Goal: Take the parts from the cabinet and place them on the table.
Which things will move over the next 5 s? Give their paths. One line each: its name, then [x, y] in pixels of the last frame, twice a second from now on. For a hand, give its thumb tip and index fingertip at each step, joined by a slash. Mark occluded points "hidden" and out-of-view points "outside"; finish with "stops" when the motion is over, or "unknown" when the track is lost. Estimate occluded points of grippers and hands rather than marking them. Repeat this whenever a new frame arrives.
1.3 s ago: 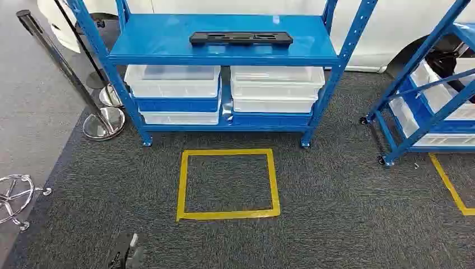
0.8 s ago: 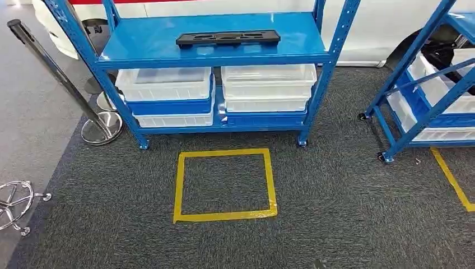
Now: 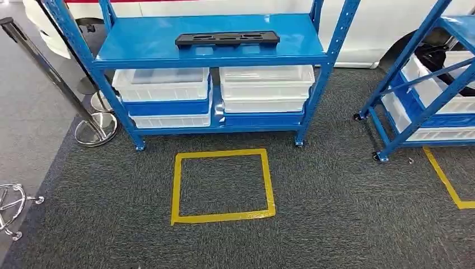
black license plate frame: [227, 39] [227, 39] [226, 39] [226, 38] [226, 38] [228, 36] [230, 34] [231, 37] [229, 44] [230, 53] [233, 64]
right robot hand: outside outside outside [278, 243]/[276, 224] [260, 211]/[254, 187] [241, 184]/[232, 151] [231, 157]/[220, 113] [237, 143]/[234, 101] [246, 143]/[245, 102] [251, 144]/[251, 103] [252, 146]/[252, 104]

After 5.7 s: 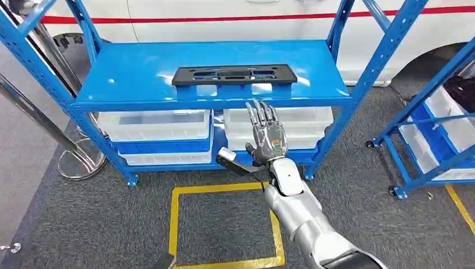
black license plate frame: [235, 75] [235, 84] [233, 98] [230, 111] [220, 115] [224, 117] [215, 121] [213, 124] [211, 128] [219, 129] [212, 133]
right robot hand: [248, 146]/[247, 103] [249, 145]/[249, 103] [249, 146]/[249, 103] [250, 154]/[248, 110] [251, 156]/[250, 113] [250, 159]/[249, 117] [251, 160]/[250, 116] [252, 160]/[252, 117] [253, 160]/[253, 118] [250, 161]/[249, 118] [246, 164]/[245, 122]

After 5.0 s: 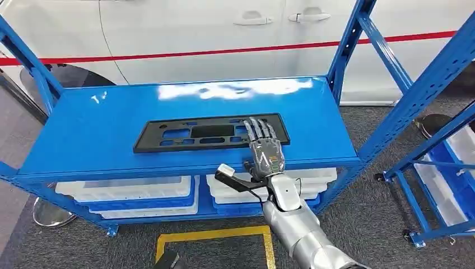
black license plate frame: [212, 133] [223, 134] [213, 138] [222, 151] [219, 160] [222, 148] [224, 132] [199, 116] [175, 128] [168, 146] [164, 154]
right robot hand: [246, 164]/[245, 122] [236, 172]/[232, 129] [221, 178]/[214, 135] [218, 174]/[210, 132] [221, 175]/[211, 138] [220, 157]/[213, 143] [226, 138]/[221, 121] [210, 109]/[202, 91] [184, 110]/[174, 92] [171, 124]/[158, 106] [162, 130]/[149, 113]

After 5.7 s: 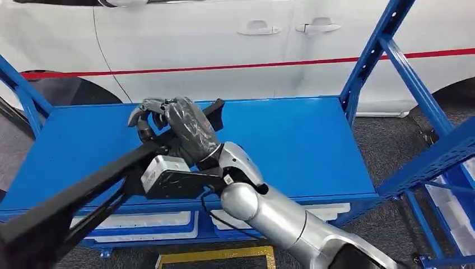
black license plate frame: [157, 165] [162, 162] [171, 158] [172, 162] [172, 164] [171, 166] [170, 167] [168, 170] stops
right robot hand: [150, 139]/[135, 123] [156, 134]/[143, 119] [165, 135]/[153, 122] [164, 139]/[153, 127] [166, 143]/[154, 130] [165, 146]/[152, 132] [163, 147]/[150, 134] [161, 150]/[147, 137] [160, 153]/[145, 140] stops

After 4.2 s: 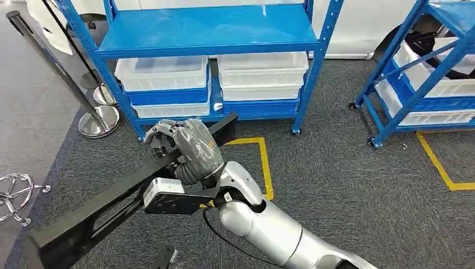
black license plate frame: [167, 172] [167, 171] [166, 170] [164, 168] [164, 166] [167, 164] [172, 167] [177, 175] [180, 181] [181, 184] [179, 187]
right robot hand: [160, 154]/[145, 141] [160, 154]/[145, 141] [159, 151]/[144, 139] [158, 149]/[142, 138] [156, 150]/[140, 139] [154, 154]/[137, 143] [157, 159]/[140, 147] [162, 166]/[146, 154] [167, 172]/[151, 160] [169, 175]/[154, 164] [165, 177]/[150, 166]

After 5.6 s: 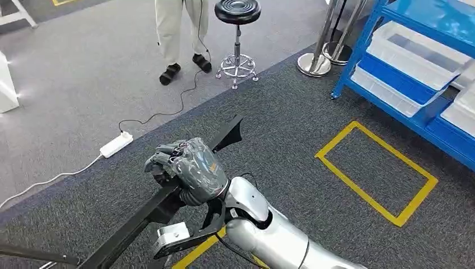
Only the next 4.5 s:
black license plate frame: [175, 191] [178, 192] [180, 193] [179, 190] [180, 192] [183, 192] [184, 191] [185, 190] [187, 189] [190, 189]
right robot hand: [161, 180]/[145, 169] [164, 182]/[148, 171] [166, 185]/[151, 173] [167, 183]/[152, 172] [168, 185]/[153, 174] [170, 183]/[155, 172] [170, 182]/[155, 171] [173, 180]/[158, 169] [175, 178]/[160, 166] [183, 177]/[171, 164]

